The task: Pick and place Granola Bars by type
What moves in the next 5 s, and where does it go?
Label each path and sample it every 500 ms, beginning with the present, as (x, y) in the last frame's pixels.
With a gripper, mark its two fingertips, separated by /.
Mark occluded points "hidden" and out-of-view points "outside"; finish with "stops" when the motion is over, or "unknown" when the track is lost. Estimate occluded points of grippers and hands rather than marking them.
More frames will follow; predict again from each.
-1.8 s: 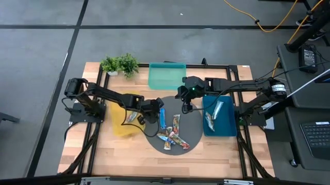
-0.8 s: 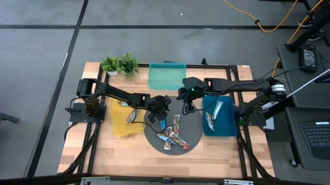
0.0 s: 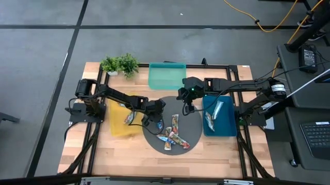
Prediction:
blue snack bar: (160, 120) (156, 121) (156, 120) (156, 120) (156, 119) (156, 118) (157, 114) (157, 109) (157, 103) (154, 93) (159, 71)
robot's left gripper: (161, 115)/(159, 118) (158, 114)/(155, 117) (157, 116)/(154, 119) (158, 111)/(155, 113) (157, 110)/(155, 113) (157, 111)/(155, 114) (156, 112)/(155, 113) (154, 109)/(154, 109) (154, 95)/(154, 96) (148, 89)/(148, 90) (152, 62)/(152, 63)

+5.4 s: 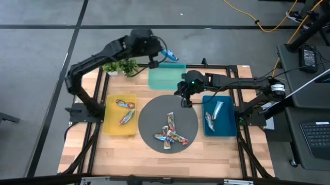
blue snack bar: (169, 54) (173, 66) (172, 72) (171, 78) (170, 79) stops
robot's left gripper: (162, 48)/(162, 49) (167, 60)/(167, 60) (167, 66)/(168, 67) (166, 72)/(167, 72) (165, 72)/(165, 74) (160, 66)/(161, 70) (153, 74)/(153, 79) (142, 86)/(142, 90) (137, 92)/(137, 96) (136, 98)/(135, 102) (136, 100)/(135, 104)
robot's right gripper: (175, 94)/(175, 93) (181, 88)/(181, 87) (182, 89)/(182, 88) (182, 89)/(182, 88) (182, 89)/(182, 88) (184, 90)/(184, 89) (182, 93)/(182, 92) (179, 103)/(178, 99) (175, 119)/(171, 109) (181, 122)/(174, 116) (177, 124)/(169, 118)

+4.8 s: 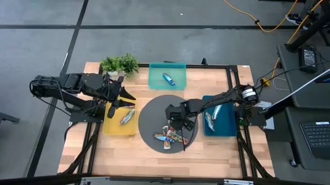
red and white granola bar: (171, 122) (171, 122) (171, 122) (168, 119) (158, 105) (157, 84) (158, 76) (157, 72) stops
robot's left gripper: (136, 100)/(135, 104) (136, 99)/(135, 103) (136, 98)/(135, 103) (136, 98)/(136, 102) (136, 94)/(136, 99) (135, 84)/(135, 89) (140, 71)/(143, 80) (150, 67)/(154, 79) (155, 67)/(158, 78) (156, 70)/(157, 74) (156, 71)/(156, 72)
robot's right gripper: (179, 124)/(172, 118) (176, 123)/(168, 118) (173, 122)/(170, 120) (168, 117)/(168, 116) (161, 101)/(161, 100) (162, 83)/(162, 82) (161, 76)/(161, 75) (159, 71)/(158, 71) stops

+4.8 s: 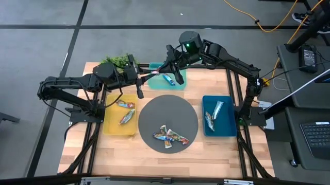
red and white granola bar: (156, 71) (155, 71) (148, 71) (131, 76) (125, 78) (121, 88) (119, 100) (120, 105) (120, 108) (121, 110) (121, 111)
robot's left gripper: (156, 71)/(156, 72) (156, 71)/(156, 71) (150, 71)/(151, 72) (131, 73)/(131, 74) (127, 75)/(128, 75) (124, 84)/(124, 85) (124, 98)/(124, 99) (121, 99)/(121, 99) (124, 100)/(124, 101) (128, 104)/(130, 106) (134, 98)/(138, 104)
robot's right gripper: (158, 72)/(158, 71) (159, 72)/(158, 66) (170, 64)/(171, 56) (177, 65)/(177, 60) (167, 65)/(167, 62) (189, 75)/(190, 72) (194, 77)/(195, 74) (194, 80)/(194, 76) stops

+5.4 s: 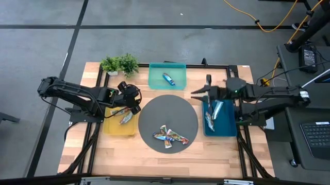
red and white granola bar: (177, 137) (177, 137) (177, 137) (177, 137) (178, 135) (178, 132) (178, 127) (174, 111) (170, 106) (166, 101) (162, 96)
robot's left gripper: (138, 92)/(141, 98) (138, 92)/(141, 98) (138, 93)/(141, 100) (139, 95)/(141, 102) (140, 96)/(141, 103) (140, 97)/(141, 104) (141, 96)/(142, 104) (145, 94)/(145, 102) (148, 94)/(147, 103) (150, 91)/(150, 100) (152, 88)/(153, 97)
robot's right gripper: (191, 97)/(191, 93) (190, 119)/(189, 115) (185, 127)/(185, 122) (183, 142)/(186, 133) (183, 143)/(186, 135) (184, 140)/(185, 138) (187, 130)/(187, 129) (183, 116)/(183, 115) (177, 107)/(177, 106) (175, 103)/(175, 102) (172, 102)/(172, 101)

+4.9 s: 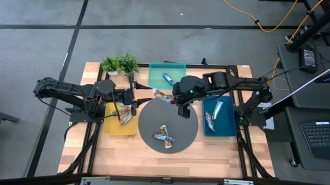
red and white granola bar: (163, 97) (161, 96) (162, 96) (162, 96) (164, 94) (154, 93) (144, 92) (128, 104) (121, 113) (122, 117) (124, 119)
robot's left gripper: (152, 89)/(152, 98) (155, 87)/(155, 96) (156, 89)/(156, 95) (156, 91)/(156, 92) (156, 91)/(156, 92) (153, 87)/(153, 87) (138, 89)/(138, 90) (123, 102)/(124, 103) (114, 106)/(115, 107) (114, 103)/(115, 103) (116, 106)/(117, 108)
robot's right gripper: (172, 103)/(173, 102) (170, 101)/(170, 101) (170, 101)/(170, 100) (170, 101)/(170, 99) (176, 93)/(177, 87) (191, 70)/(195, 63) (180, 73)/(182, 66) (177, 69)/(177, 63) (177, 66)/(178, 59) stops

